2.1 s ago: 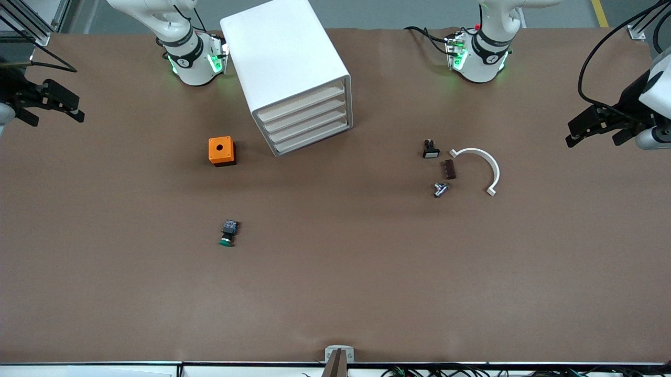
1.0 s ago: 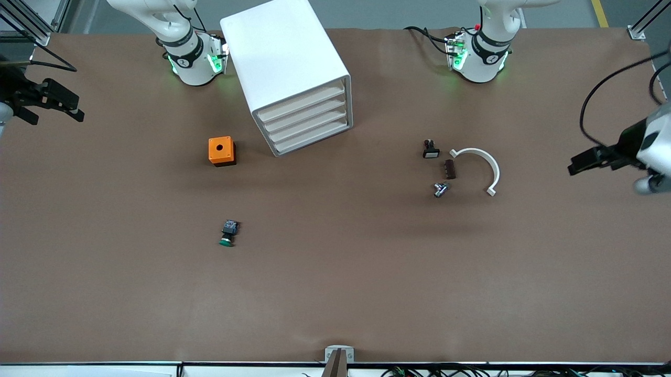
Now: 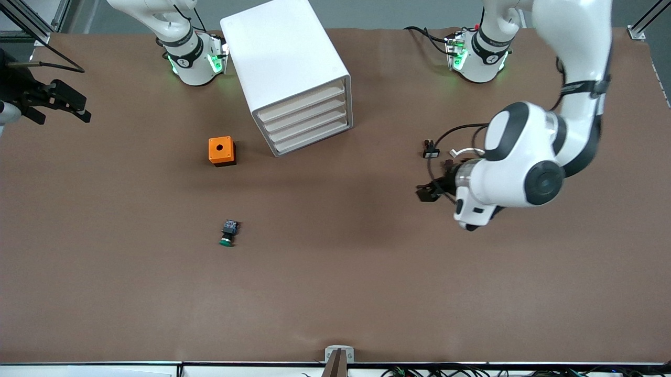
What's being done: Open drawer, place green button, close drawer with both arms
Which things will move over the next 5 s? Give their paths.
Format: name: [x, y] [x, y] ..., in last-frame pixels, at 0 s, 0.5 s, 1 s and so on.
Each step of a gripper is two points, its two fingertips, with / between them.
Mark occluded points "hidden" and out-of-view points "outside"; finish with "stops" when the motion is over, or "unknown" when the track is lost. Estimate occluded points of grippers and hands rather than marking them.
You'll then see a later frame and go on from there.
white drawer: [295, 96] [295, 96] [295, 96] [295, 96] [295, 96] [295, 96] [295, 96] [295, 96] [295, 99] [303, 113] [311, 128]
robot's left gripper: [418, 189]/[444, 170] [375, 186]/[387, 158] [356, 172]/[358, 148] [344, 155]/[343, 137] [334, 141]/[332, 132] [327, 132]/[326, 124] [321, 118]/[319, 111] [319, 112]/[318, 109] [321, 113]/[320, 112] [329, 128]/[329, 127] [338, 146]/[338, 145]

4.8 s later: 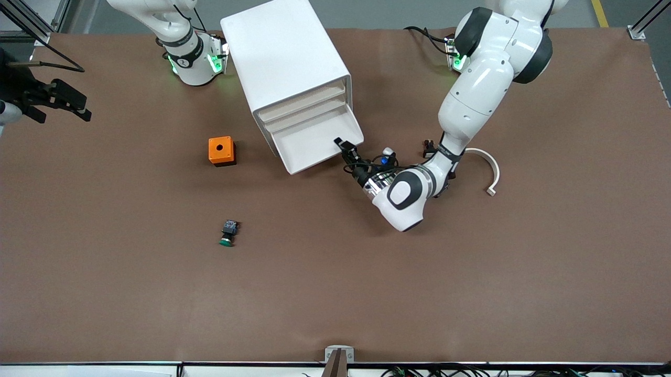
robot's left gripper: [335, 139]/[335, 138] [344, 153]/[343, 151] [341, 163]/[344, 150] [352, 189]/[361, 165] [363, 207]/[379, 184] [372, 229]/[391, 208] [389, 247]/[411, 228] stops
robot's right gripper: [46, 119]/[88, 118] [43, 118]/[85, 116] [50, 125]/[92, 123] [68, 153]/[107, 152] [85, 180]/[120, 183] [139, 197]/[170, 202] [178, 207]/[206, 214] [202, 216]/[228, 223] [218, 219]/[243, 227] [218, 221]/[242, 229] [222, 223]/[240, 230]

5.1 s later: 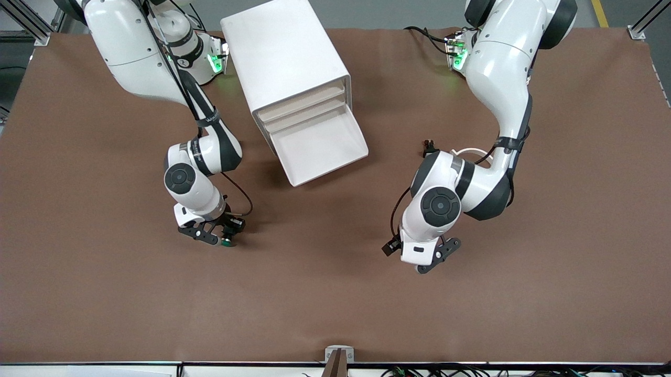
green push button: [229, 234] [229, 232] [230, 224] [234, 214] [263, 191] [292, 169] [311, 152] [318, 148] [322, 148] stops
robot's left gripper: [391, 248]/[415, 229] [392, 248]/[415, 229] [394, 249]/[416, 228] [394, 249]/[416, 228] [394, 249]/[416, 228] [384, 244]/[407, 225] [365, 233]/[389, 215] [359, 228]/[383, 211] stops
robot's right gripper: [224, 224]/[239, 229] [226, 225]/[236, 229] [227, 220]/[238, 225] [235, 202]/[246, 209] [271, 179]/[281, 186] [299, 157]/[308, 165] [316, 141]/[323, 150] [322, 138]/[329, 147] [326, 139]/[332, 149] [330, 138]/[335, 148] [332, 139]/[338, 149]

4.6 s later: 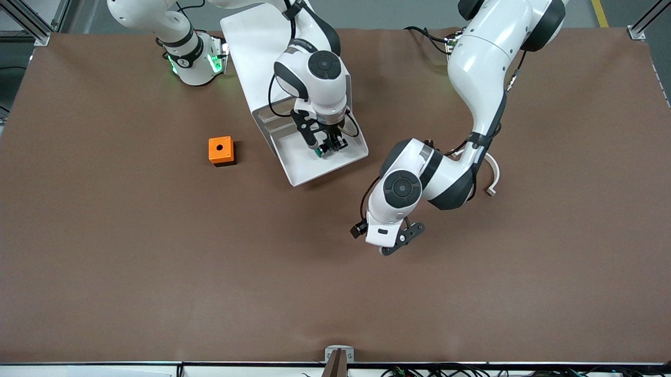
white drawer: [313, 135] [313, 135] [313, 135] [313, 135] [313, 135] [313, 135] [313, 135] [313, 135] [310, 129] [301, 111] [296, 99]
robot's left gripper: [360, 231]/[384, 214] [360, 231]/[384, 215] [360, 231]/[384, 215] [360, 232]/[384, 215] [361, 232]/[385, 215] [360, 230]/[385, 214] [341, 211]/[366, 198] [324, 193]/[349, 183] [310, 179]/[336, 171] [294, 161]/[320, 153] [289, 146]/[314, 139]
robot's right gripper: [331, 138]/[336, 148] [332, 139]/[338, 149] [332, 134]/[342, 152] [327, 131]/[342, 154] [305, 141]/[325, 163] [254, 150]/[280, 169] [190, 158]/[222, 173] [126, 162]/[161, 169] [89, 159]/[127, 161] [69, 156]/[109, 154] [43, 156]/[84, 154]

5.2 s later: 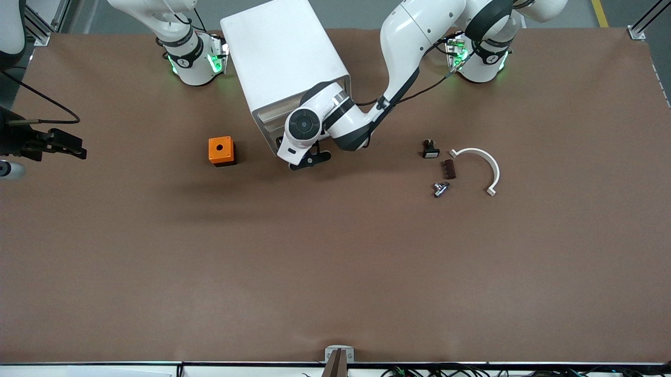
robot's left gripper: [286, 142]/[311, 134] [286, 141]/[311, 133] [290, 159]/[316, 148] [318, 195]/[343, 178] [341, 214]/[364, 194] [388, 205]/[414, 186] [465, 154]/[501, 144] [529, 120]/[568, 117] [539, 123]/[578, 121] [565, 122]/[610, 120] [576, 142]/[620, 140]
robot's right gripper: [42, 157]/[83, 155] [30, 157]/[73, 155] [20, 156]/[64, 155] [12, 154]/[56, 154] outside/[42, 143] [4, 129]/[48, 131] [11, 125]/[55, 127] [14, 127]/[58, 128] [19, 124]/[63, 124] [25, 123]/[68, 123] [26, 124]/[68, 123]

